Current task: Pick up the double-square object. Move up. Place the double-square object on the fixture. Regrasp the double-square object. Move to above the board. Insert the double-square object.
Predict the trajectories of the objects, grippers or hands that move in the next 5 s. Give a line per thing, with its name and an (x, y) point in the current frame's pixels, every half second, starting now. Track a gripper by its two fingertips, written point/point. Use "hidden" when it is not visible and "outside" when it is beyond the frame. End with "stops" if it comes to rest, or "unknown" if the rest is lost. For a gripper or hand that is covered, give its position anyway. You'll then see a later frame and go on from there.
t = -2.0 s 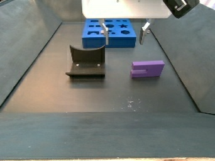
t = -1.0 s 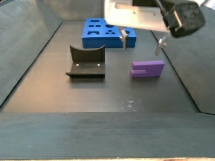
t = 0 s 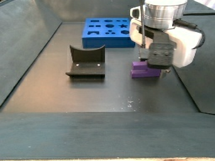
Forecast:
purple double-square block: (147, 69) (148, 71) (148, 72) (149, 72) (150, 73) (152, 64) (154, 55) (158, 44) (153, 36) (149, 28) (143, 21)
gripper: (143, 63)/(161, 76) (147, 66)/(161, 80) (151, 70)/(157, 76) (153, 70)/(159, 77) (153, 70)/(160, 77) (155, 62)/(162, 69) (158, 54)/(165, 60) (161, 42)/(169, 48) (167, 26)/(176, 32) (154, 22)/(165, 26) (139, 22)/(151, 24)

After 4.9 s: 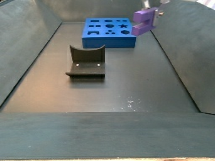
purple double-square block: (145, 21) (134, 21) (124, 20) (115, 19) (106, 18) (96, 19) (88, 21) (87, 34) (88, 51) (87, 54) (87, 55)
gripper: (142, 22)/(154, 25) (129, 22)/(141, 24) (115, 19)/(128, 21) (106, 15)/(119, 17) (98, 14)/(110, 15) (89, 14)/(101, 14) (81, 14)/(94, 15) (81, 29)/(93, 29) (81, 48)/(92, 47) (81, 50)/(92, 49) (72, 42)/(97, 41)

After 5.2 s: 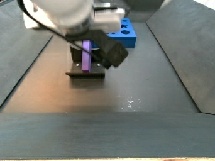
gripper: (71, 35)/(97, 34) (68, 16)/(97, 15) (70, 5)/(98, 2) (70, 6)/(98, 3) (70, 7)/(98, 4) (70, 7)/(99, 4) (70, 5)/(100, 4) (69, 4)/(100, 2) (75, 28)/(102, 25) (76, 44)/(102, 42) (76, 54)/(100, 53)

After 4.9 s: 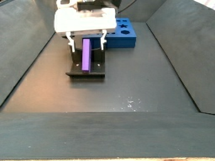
purple double-square block: (87, 55) (87, 55) (87, 47) (85, 27) (83, 7) hidden hidden hidden hidden hidden (116, 0)
gripper: (77, 54)/(101, 52) (76, 55)/(100, 53) (82, 43)/(93, 42) (79, 23)/(91, 21) outside outside outside outside outside outside outside

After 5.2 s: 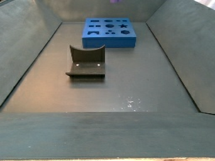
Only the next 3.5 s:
purple double-square block: (116, 0) (111, 2) (107, 7) (101, 11) (97, 14) (95, 15) (94, 19) (95, 26)
gripper: outside outside (107, 2)/(109, 4) (101, 9)/(102, 12) (98, 9)/(98, 12) (96, 9)/(97, 11) (96, 15)/(96, 18) (96, 20)/(96, 23)

